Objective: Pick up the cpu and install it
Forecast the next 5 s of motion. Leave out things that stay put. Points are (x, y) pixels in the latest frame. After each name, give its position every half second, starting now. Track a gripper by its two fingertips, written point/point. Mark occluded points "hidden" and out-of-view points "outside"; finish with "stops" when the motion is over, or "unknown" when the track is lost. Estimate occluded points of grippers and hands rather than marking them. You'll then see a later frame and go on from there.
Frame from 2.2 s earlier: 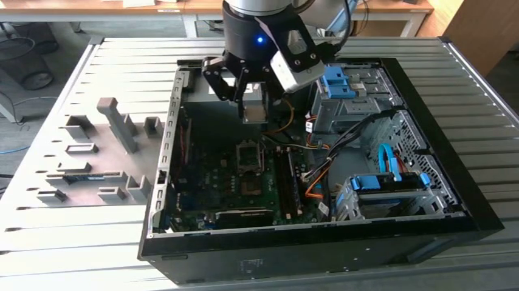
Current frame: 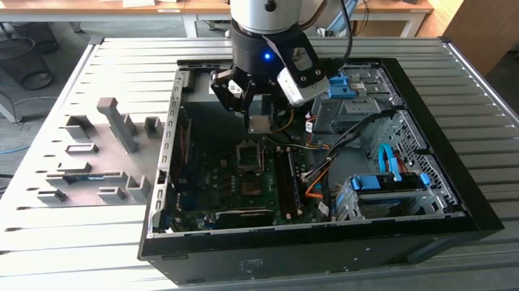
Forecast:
square silver CPU: (259, 124) (262, 126) (264, 128) (266, 131) (266, 132) stops
gripper: (271, 124)/(248, 125) (273, 126)/(250, 127) (275, 129)/(252, 130) (277, 131)/(255, 132) (277, 133)/(255, 134) stops

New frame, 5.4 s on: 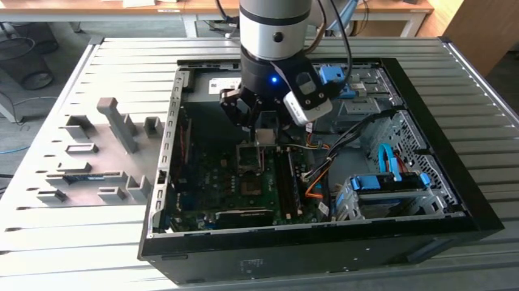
square silver CPU: (265, 137) (265, 138) (265, 139) (265, 140) (264, 141) (264, 142) (264, 143) (264, 144) (264, 145) stops
gripper: (276, 137)/(255, 139) (276, 138)/(255, 140) (276, 139)/(254, 141) (276, 140)/(254, 141) (276, 141)/(254, 142) (275, 142)/(254, 143) (275, 144)/(254, 145) (275, 145)/(254, 146) stops

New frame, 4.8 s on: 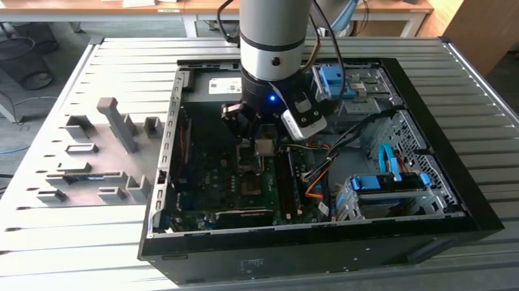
square silver CPU: (264, 147) (263, 151) (261, 155) (260, 159) (258, 163) (257, 167) (256, 170) (254, 174) (253, 177) (252, 180) (252, 182)
gripper: (275, 148)/(254, 149) (275, 150)/(254, 151) (274, 153)/(254, 154) (274, 157)/(254, 158) (271, 162)/(251, 163) (268, 169)/(248, 170) (268, 175)/(248, 176) (267, 177)/(247, 179) (264, 179)/(245, 181) stops

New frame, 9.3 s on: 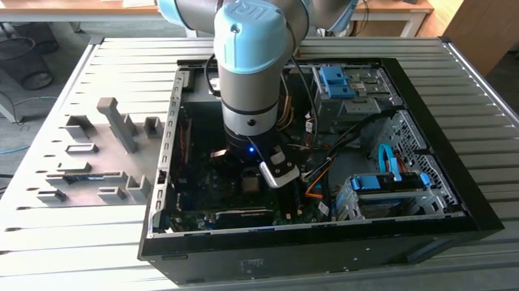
gripper: (261, 185)/(241, 186) (262, 185)/(240, 186) (262, 184)/(240, 185) (263, 179)/(239, 181) (260, 176)/(242, 178) (259, 176)/(249, 177) (259, 175)/(259, 175) (261, 170)/(261, 170) (265, 166)/(265, 166) (267, 162)/(267, 162) (268, 155)/(268, 155)

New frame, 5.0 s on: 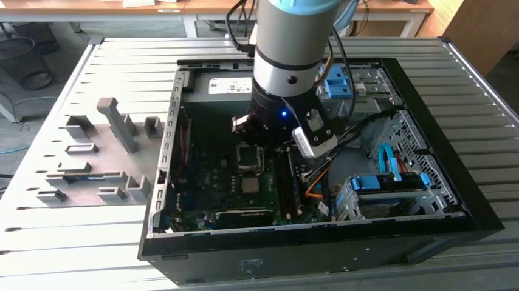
gripper: (268, 155)/(268, 155) (268, 153)/(268, 153) (268, 153)/(268, 153) (268, 152)/(268, 152) (268, 152)/(268, 152) (268, 152)/(268, 152) (272, 151)/(272, 151) (289, 151)/(289, 151) (289, 148)/(289, 148) (288, 143)/(288, 143) (286, 144)/(286, 144)

